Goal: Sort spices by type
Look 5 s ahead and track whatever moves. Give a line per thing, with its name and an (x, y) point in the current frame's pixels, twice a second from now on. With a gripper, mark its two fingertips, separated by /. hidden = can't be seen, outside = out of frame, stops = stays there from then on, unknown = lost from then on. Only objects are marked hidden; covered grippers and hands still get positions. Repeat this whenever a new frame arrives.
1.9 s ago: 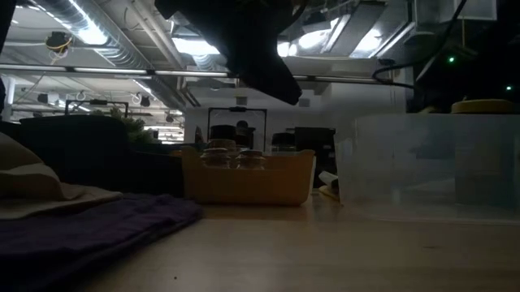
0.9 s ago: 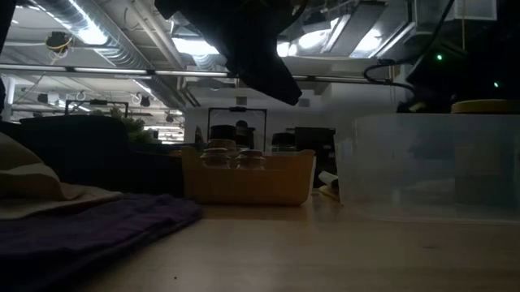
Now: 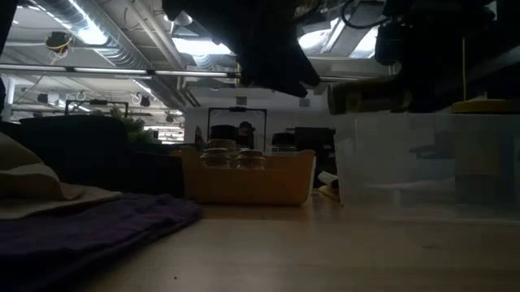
large yellow-lidded spice jar: (374, 96) (392, 79) (410, 62) (409, 67) (396, 71) (408, 96) (410, 140) (411, 151) (428, 147) (447, 145) (448, 144)
large yellow-lidded spice jar: (484, 154) (484, 154) (484, 154) (484, 154) (484, 154) (484, 154) (484, 154) (483, 154) (490, 153) (501, 153) (504, 152)
robot's left gripper: (306, 92)/(317, 82) (299, 99)/(317, 86) (324, 90)/(344, 73) (337, 81)/(358, 61) (340, 98)/(362, 79) (348, 112)/(371, 94) (344, 104)/(364, 88) (341, 107)/(361, 93) (338, 112)/(357, 101) (338, 113)/(357, 102) (350, 101)/(368, 91)
robot's right gripper: (395, 85)/(392, 107) (440, 65)/(427, 95) (459, 51)/(438, 84) (456, 52)/(436, 85) (430, 47)/(415, 78) (414, 46)/(403, 74) (415, 103)/(404, 119) (415, 122)/(405, 135) (434, 112)/(419, 130) (468, 101)/(445, 126) (459, 102)/(438, 126)

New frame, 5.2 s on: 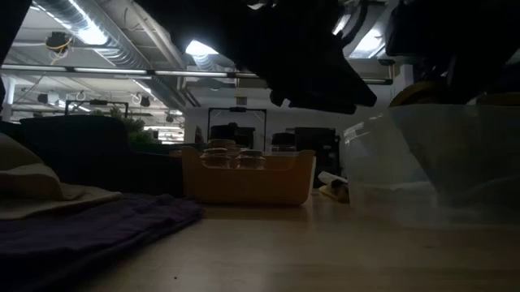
large yellow-lidded spice jar: (443, 144) (417, 141) (409, 145) (406, 150) (403, 154) stops
robot's left gripper: (354, 107)/(372, 100) (354, 108)/(370, 105) (354, 108)/(369, 106) (354, 107)/(369, 106) (353, 109)/(368, 108) (335, 85)/(347, 79) (307, 47)/(314, 35) (286, 22)/(286, 1) (284, 20)/outside stops
robot's right gripper: (453, 101)/(433, 125) (421, 102)/(406, 121) (418, 102)/(402, 121) (423, 94)/(401, 120) (442, 95)/(415, 124) (457, 72)/(429, 102) outside/(419, 42) outside outside outside outside

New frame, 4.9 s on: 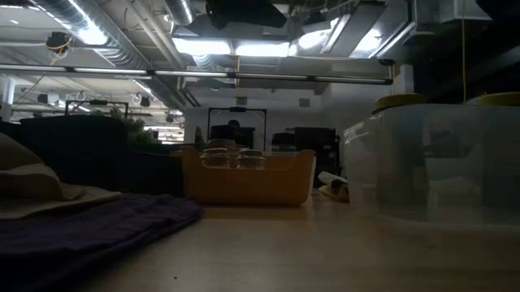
black-lidded spice bottle: hidden hidden hidden (423, 24) (323, 33) (262, 61) (257, 107) (251, 142) (251, 156) stops
robot's left gripper: (284, 21)/outside (284, 21)/outside (284, 17)/outside outside outside (166, 34)/(155, 17) (170, 46)/(160, 31) (169, 47)/(159, 32) (169, 47)/(159, 32) (170, 46)/(160, 33) (168, 21)/(160, 9)
robot's right gripper: outside outside outside outside outside (260, 42)/(254, 48) (248, 97)/(246, 99) (248, 134)/(245, 132) (248, 138)/(246, 135) (251, 130)/(247, 128) (277, 81)/(272, 88)

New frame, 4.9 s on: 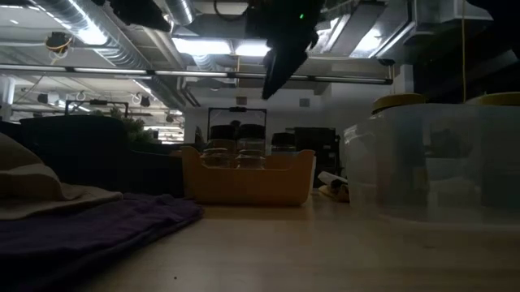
robot's left gripper: (170, 30)/(163, 18) (165, 13)/outside (169, 20)/(166, 7) (174, 32)/(173, 19) (179, 51)/(179, 40) (180, 54)/(180, 44) (180, 54)/(180, 44) (180, 54)/(180, 45) (180, 54)/(180, 45) (181, 49)/(180, 40) (175, 19)/(172, 7)
robot's right gripper: (267, 91)/(263, 95) (339, 54)/(324, 70) outside/(436, 26) outside outside outside outside outside outside outside outside

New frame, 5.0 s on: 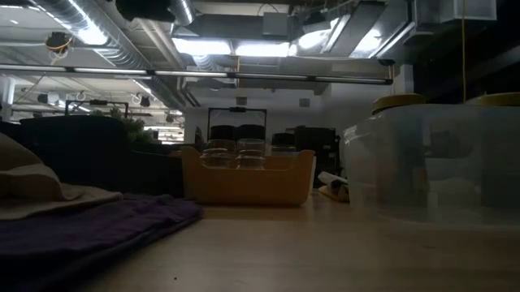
black-lidded spice bottle: hidden (336, 27) (297, 88) (293, 125) (291, 156) (290, 160) stops
robot's left gripper: (175, 19)/(172, 7) (141, 9)/outside (135, 46)/(127, 33) (133, 67)/(127, 58) (137, 70)/(130, 60) stops
robot's right gripper: outside (351, 2)/(346, 21) (301, 75)/(299, 84) (295, 126)/(293, 130) (295, 147)/(293, 147) (294, 147)/(292, 147) (310, 141)/(305, 142) (330, 92)/(321, 100) (392, 73)/(380, 84) (414, 68)/(402, 84) (412, 61)/(400, 78)

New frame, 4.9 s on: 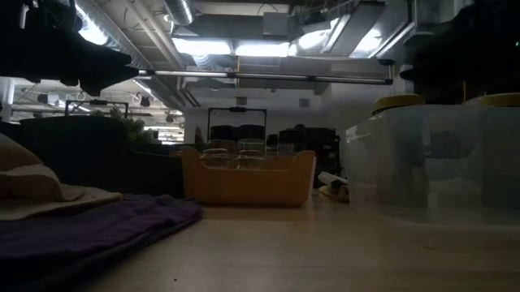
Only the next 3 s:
robot's right gripper: (413, 51)/(400, 69) (407, 82)/(395, 95) (406, 85)/(394, 98) stops

